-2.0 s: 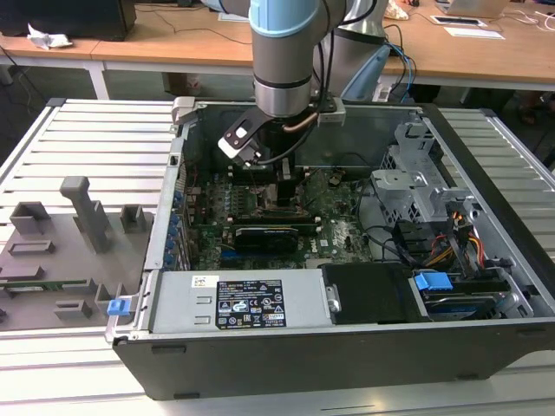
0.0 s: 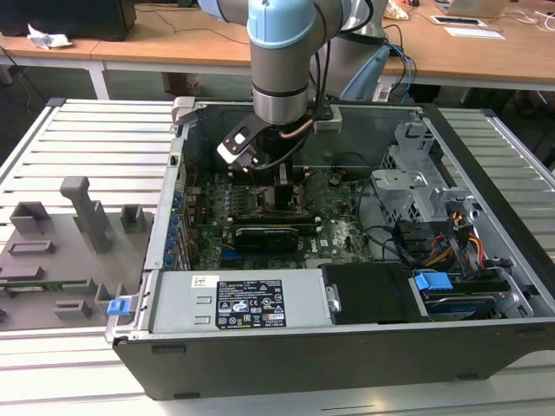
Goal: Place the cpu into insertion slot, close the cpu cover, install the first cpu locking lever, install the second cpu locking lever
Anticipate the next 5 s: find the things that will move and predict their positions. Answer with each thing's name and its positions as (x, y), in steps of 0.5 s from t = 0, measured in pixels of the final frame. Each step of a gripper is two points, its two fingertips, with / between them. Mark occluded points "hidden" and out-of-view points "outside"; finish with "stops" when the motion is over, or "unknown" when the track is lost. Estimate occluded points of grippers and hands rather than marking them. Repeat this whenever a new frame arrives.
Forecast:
gripper: (281, 210)/(280, 192) (281, 210)/(279, 193) (281, 211)/(279, 193) (281, 211)/(279, 193) (281, 212)/(279, 191) (281, 211)/(279, 190) (281, 208)/(280, 191) (281, 203)/(280, 196) (281, 198)/(281, 198) stops

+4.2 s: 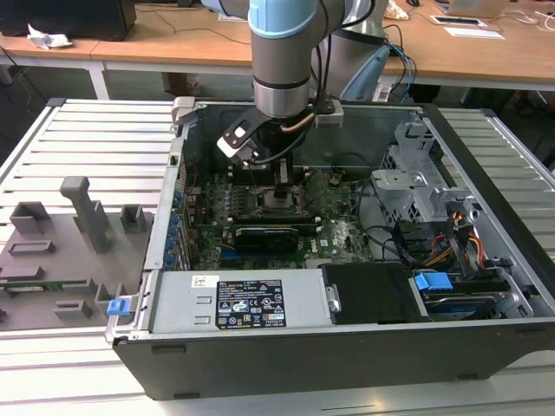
gripper: (281, 198)/(281, 198) (281, 196)/(281, 196) (282, 194)/(281, 193) (282, 191)/(282, 190) (283, 181)/(283, 181) (298, 176)/(298, 176) (305, 176)/(305, 176) (310, 176)/(310, 175) (316, 176)/(316, 175) (323, 176)/(323, 176) (328, 175)/(328, 175)

